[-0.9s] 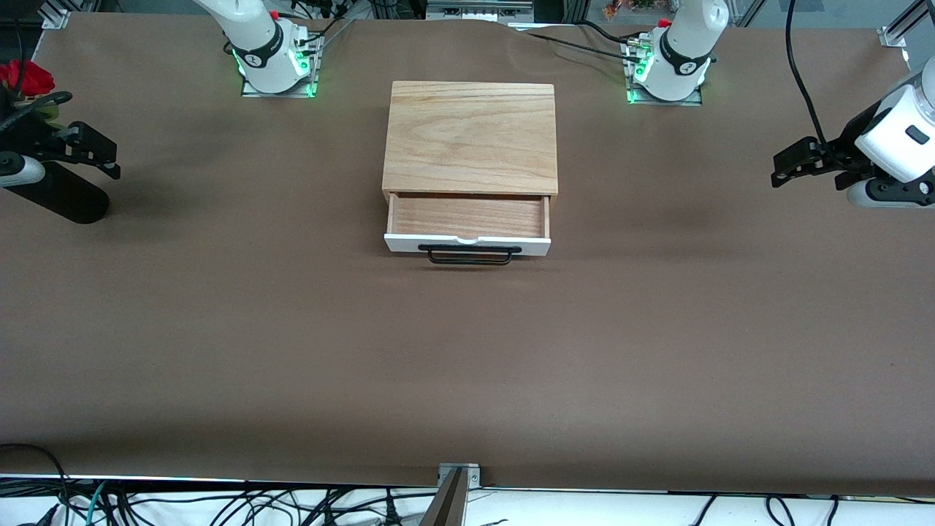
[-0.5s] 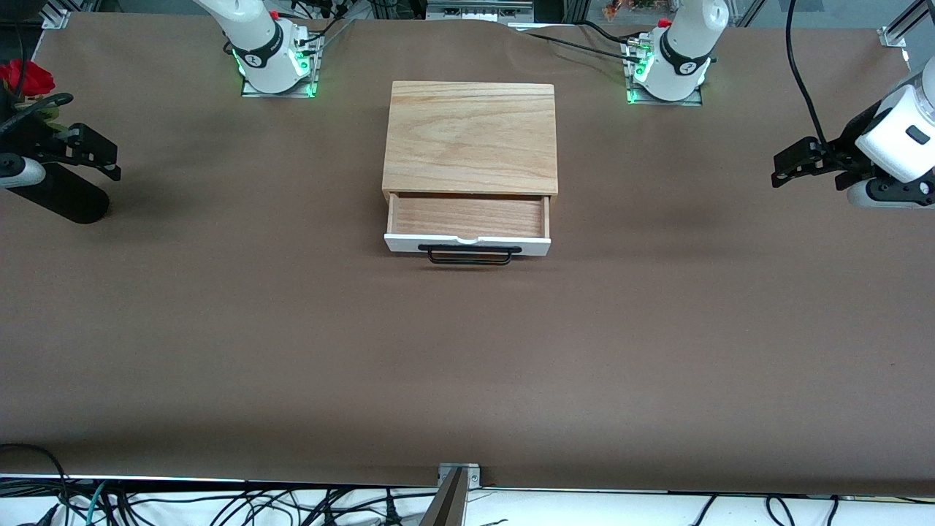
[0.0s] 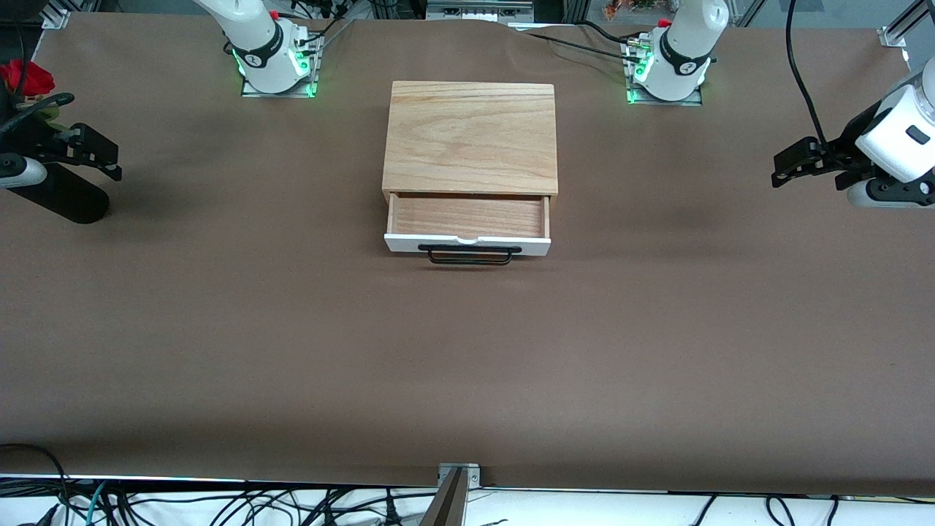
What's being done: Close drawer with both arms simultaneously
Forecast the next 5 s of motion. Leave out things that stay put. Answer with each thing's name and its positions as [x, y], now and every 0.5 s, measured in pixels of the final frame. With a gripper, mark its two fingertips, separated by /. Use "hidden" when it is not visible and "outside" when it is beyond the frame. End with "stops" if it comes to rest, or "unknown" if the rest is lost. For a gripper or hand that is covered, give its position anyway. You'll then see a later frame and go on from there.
robot's left gripper: [775, 181]/[834, 183] [775, 182]/[834, 183] [775, 182]/[834, 183] [775, 182]/[834, 183] [774, 181]/[832, 182] [771, 180]/[830, 182] [763, 183]/[821, 185] [719, 189]/[771, 195] [657, 230]/[701, 238] [597, 264]/[636, 271] [523, 273]/[560, 281]
robot's right gripper: [51, 183]/[114, 176] [52, 184]/[115, 176] [52, 184]/[115, 177] [52, 184]/[115, 177] [57, 184]/[118, 179] [66, 183]/[125, 181] [86, 186]/[145, 179] [146, 209]/[198, 195] [211, 251]/[255, 235] [281, 277]/[319, 261] [351, 279]/[385, 264]

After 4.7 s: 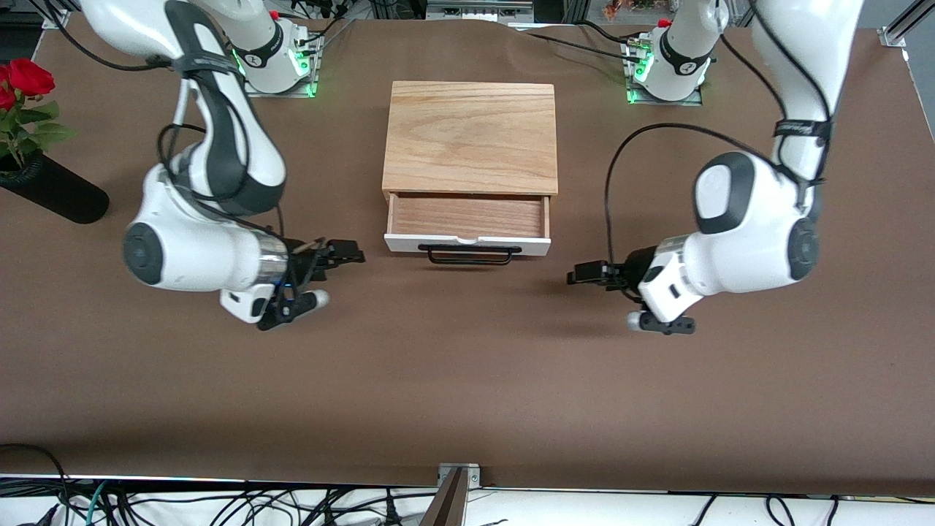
white-fronted wooden drawer: [469, 213] [469, 213] [469, 213] [469, 213] [469, 211] [469, 207] [469, 192] [469, 178] stops
robot's left gripper: [567, 279]/[603, 284] [498, 261]/[533, 270] [494, 259]/[529, 267] [490, 255]/[525, 263] [488, 251]/[523, 260] [489, 246]/[523, 254] [491, 230]/[525, 239] [493, 206]/[527, 215] [493, 200]/[528, 209] [524, 225]/[560, 236] [608, 268]/[655, 281]
robot's right gripper: [322, 276]/[358, 259] [357, 287]/[390, 273] [384, 280]/[417, 266] [383, 268]/[415, 254] [381, 262]/[414, 248] [381, 258]/[413, 245] [386, 239]/[417, 225] [396, 213]/[425, 200] [387, 218]/[416, 205] [351, 251]/[379, 240] [256, 275]/[291, 256]

